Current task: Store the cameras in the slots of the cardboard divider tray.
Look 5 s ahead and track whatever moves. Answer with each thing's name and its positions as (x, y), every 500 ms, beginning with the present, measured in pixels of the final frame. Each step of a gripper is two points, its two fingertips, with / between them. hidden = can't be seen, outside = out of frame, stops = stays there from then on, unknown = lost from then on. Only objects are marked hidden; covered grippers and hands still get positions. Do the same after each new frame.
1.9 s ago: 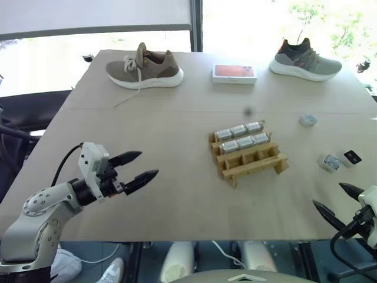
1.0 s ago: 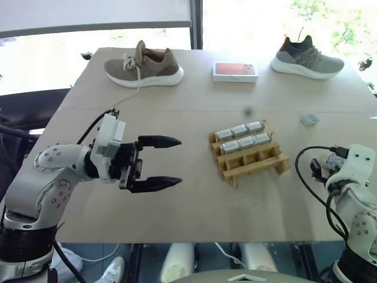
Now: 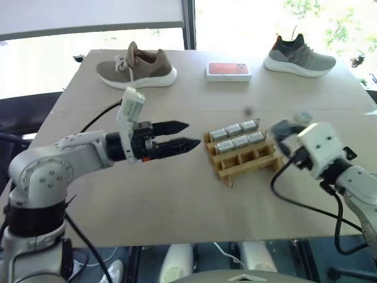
small blue-grey cube camera: (281, 129) (218, 129) (217, 132) (238, 142) (238, 149) (237, 156) stops
small black-faced cube camera: (351, 159) (351, 159) (351, 159) hidden hidden hidden hidden hidden (351, 159) (318, 149) (276, 137)
left gripper: (189, 125)/(201, 141) (216, 126)/(224, 131) (221, 128)/(229, 131) (243, 137)/(251, 144) (243, 136)/(255, 149) (243, 136)/(258, 153) (232, 133)/(245, 155) (217, 134)/(226, 160) (201, 134)/(207, 166) (216, 132)/(222, 153) (235, 129)/(241, 139)
right gripper: (274, 137)/(289, 123) (212, 144)/(220, 117) (220, 154)/(232, 116) (282, 160)/(296, 128) (285, 164)/(299, 131) (289, 167)/(303, 133) (302, 165)/(318, 139) (322, 161)/(341, 147) (342, 157)/(364, 154) (310, 151)/(323, 142) (266, 144)/(274, 127)

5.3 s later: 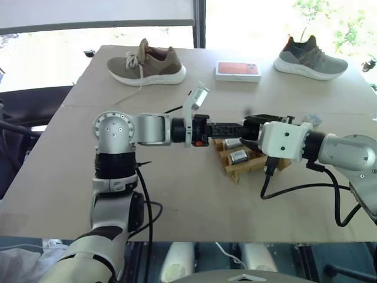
small black-faced cube camera: (251, 130) (248, 129) (248, 125) (252, 129) (263, 143) (258, 152) (255, 153) stops
small pale blue cube camera: (309, 120) (309, 120) (309, 120) (309, 120) (309, 120) (309, 120) (309, 120) (309, 119) (309, 118) (309, 117) (287, 116)
left gripper: (246, 127)/(252, 131) (247, 125)/(253, 129) (248, 122)/(254, 126) (253, 125)/(259, 130) (262, 139)/(267, 146) (258, 148)/(261, 156) (258, 127)/(264, 138) (245, 114)/(255, 130) (222, 116)/(234, 136) (199, 119)/(214, 143) (210, 114)/(222, 129)
right gripper: (240, 140)/(244, 117) (264, 143)/(273, 120) (298, 145)/(313, 121) (322, 147)/(337, 119) (330, 149)/(338, 114) (326, 158)/(333, 121) (318, 150)/(330, 119) (312, 138)/(328, 116) (308, 130)/(323, 116) (303, 122)/(319, 116) (281, 123)/(295, 112)

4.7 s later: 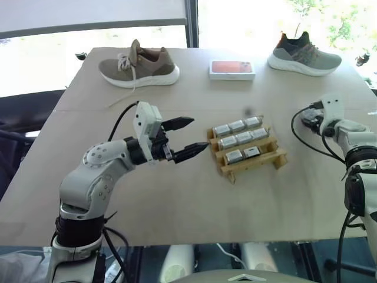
small pale blue cube camera: (309, 117) (272, 116) (249, 119) (259, 125) (268, 131) (273, 138) (271, 143) (271, 142) stops
cardboard divider tray: (249, 153) (249, 153) (249, 153) (249, 153) (249, 153) (249, 152) (249, 150) (249, 147) stops
left gripper: (194, 119)/(210, 143) (220, 110)/(230, 119) (241, 109)/(248, 110) (253, 117)/(260, 120) (265, 124)/(272, 130) (271, 131)/(277, 139) (271, 136)/(275, 145) (271, 133)/(277, 145) (276, 123)/(285, 144) (241, 102)/(256, 117) (214, 98)/(232, 115)
right gripper: (302, 120)/(318, 116) (268, 125)/(280, 109) (251, 130)/(263, 107) (284, 135)/(295, 109) (317, 139)/(328, 111) (327, 148)/(337, 118) (322, 157)/(332, 127) (320, 157)/(330, 126) (319, 156)/(329, 124) (309, 156)/(325, 128) (303, 153)/(322, 127)

